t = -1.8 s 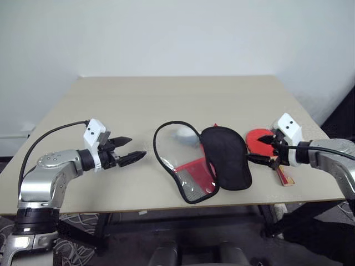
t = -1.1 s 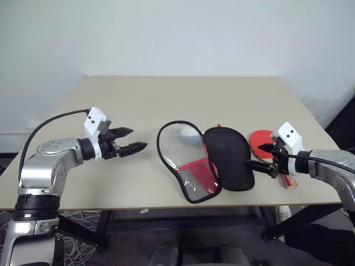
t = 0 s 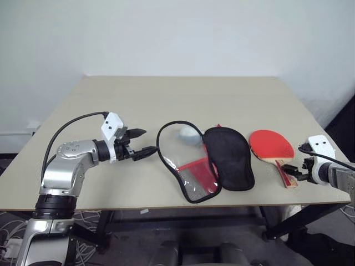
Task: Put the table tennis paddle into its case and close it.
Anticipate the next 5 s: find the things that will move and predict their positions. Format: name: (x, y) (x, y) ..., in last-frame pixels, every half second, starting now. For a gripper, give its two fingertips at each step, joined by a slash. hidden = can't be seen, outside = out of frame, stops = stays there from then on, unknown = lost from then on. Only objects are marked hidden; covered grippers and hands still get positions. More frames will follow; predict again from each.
red table tennis paddle: (273, 152) (273, 152) (273, 152) (251, 129) (227, 141) (224, 147) (226, 149) stops
red and black paddle case: (205, 160) (205, 160) (205, 160) (202, 160) (209, 158) (205, 161) (204, 162) (204, 162) (205, 162) (207, 161) (217, 158)
left gripper: (146, 131)/(158, 148) (148, 132)/(159, 149) (148, 132)/(160, 149) (147, 132)/(159, 149) (147, 132)/(160, 148) (147, 132)/(159, 148) (147, 132)/(159, 148) (146, 133)/(158, 150) (144, 140)/(156, 155) (156, 148)/(165, 158) (193, 143)/(198, 149)
right gripper: (292, 163)/(281, 167) (286, 163)/(275, 166) (283, 165)/(275, 168) (259, 145)/(252, 147) (236, 155)/(229, 157) (233, 161)/(226, 163) (234, 163)/(227, 164) (236, 154)/(221, 158) (244, 137)/(224, 144) (256, 122)/(237, 131) (268, 113)/(249, 124)

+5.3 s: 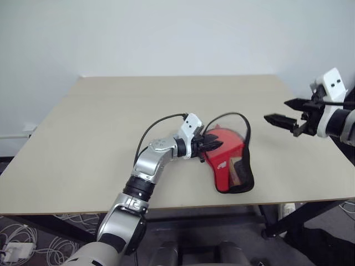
red table tennis paddle: (226, 151) (226, 151) (228, 152) (233, 153) (233, 153) (232, 153) (231, 157) (227, 168) (226, 174) stops
red and black paddle case: (229, 155) (229, 160) (230, 160) (234, 161) (235, 161) (234, 161) (233, 164) (228, 177) (227, 183) stops
blue and white plush zipper charm: (188, 136) (189, 136) (190, 136) (194, 136) (195, 136) (194, 136) (194, 137) (192, 144) (191, 147) stops
left gripper: (219, 136)/(224, 143) (207, 170)/(211, 175) (214, 177)/(223, 188) (231, 177)/(232, 180) (238, 174)/(238, 176) (228, 177)/(229, 179) (224, 182)/(224, 185) (217, 195)/(217, 198) (214, 202)/(213, 204) (214, 196)/(213, 199) (213, 184)/(212, 188)
right gripper: (283, 103)/(263, 116) (272, 132)/(263, 155) (265, 135)/(256, 157) (260, 136)/(251, 158) (257, 137)/(247, 158) (256, 135)/(246, 157) (253, 134)/(243, 156) (249, 136)/(240, 158) (248, 137)/(238, 159) (246, 134)/(237, 157) (242, 124)/(232, 146)

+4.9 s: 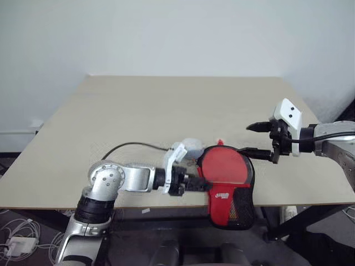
blue and white plush zipper charm: (191, 149) (188, 149) (188, 149) (186, 150) (185, 151) (188, 150) (187, 149) (186, 138) (205, 130) (225, 126) (241, 132)
left gripper: (212, 183)/(211, 187) (219, 187)/(216, 190) (230, 185)/(225, 188) (230, 183)/(225, 187) (230, 181)/(226, 184) (230, 180)/(226, 184) (230, 179)/(226, 183) (228, 178)/(225, 182) stops
right gripper: (246, 128)/(236, 151) (226, 108)/(215, 126) (200, 119)/(190, 134) (194, 132)/(186, 143) (190, 142)/(183, 151) (191, 144)/(187, 147) (191, 143)/(187, 146) (189, 132)/(186, 135) (206, 127)/(203, 129) (225, 124)/(222, 128) (242, 131)/(239, 134)

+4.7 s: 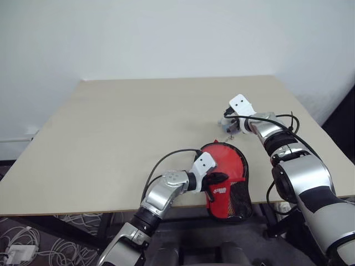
red table tennis paddle: (224, 171) (227, 172) (230, 173) (233, 175) (234, 176) (234, 177) (234, 177) (234, 178) (235, 179) (239, 182) (243, 185)
red and black paddle case: (224, 181) (228, 182) (231, 183) (233, 185) (233, 186) (233, 187) (233, 187) (233, 188) (234, 189) (238, 193) (241, 196)
blue and white plush zipper charm: (231, 124) (248, 138) (265, 152) (274, 162) (274, 165) (272, 171) (270, 184) (266, 200) (262, 219) (272, 231) (276, 243)
right gripper: (231, 123)/(227, 126) (250, 136)/(247, 139) (269, 149)/(267, 152) (280, 158)/(278, 160) (279, 161)/(277, 163) (277, 167)/(274, 170) (276, 180)/(273, 185) (274, 195)/(271, 203) (273, 213)/(271, 225) (283, 225)/(282, 238) (287, 238)/(287, 251)

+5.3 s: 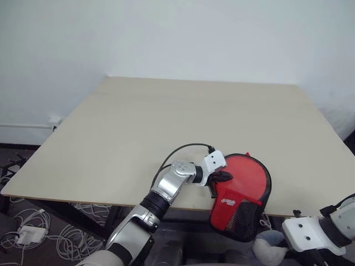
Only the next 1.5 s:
blue and white plush zipper charm: (270, 248) (264, 255) (260, 262) (245, 258)
left gripper: (234, 177)/(230, 180) (233, 177)/(229, 180) (232, 176)/(229, 180) (216, 165)/(223, 178)
right gripper: (281, 245)/(284, 257) (274, 254)/(276, 262) (267, 262)/(270, 265) (251, 178)/(248, 199)

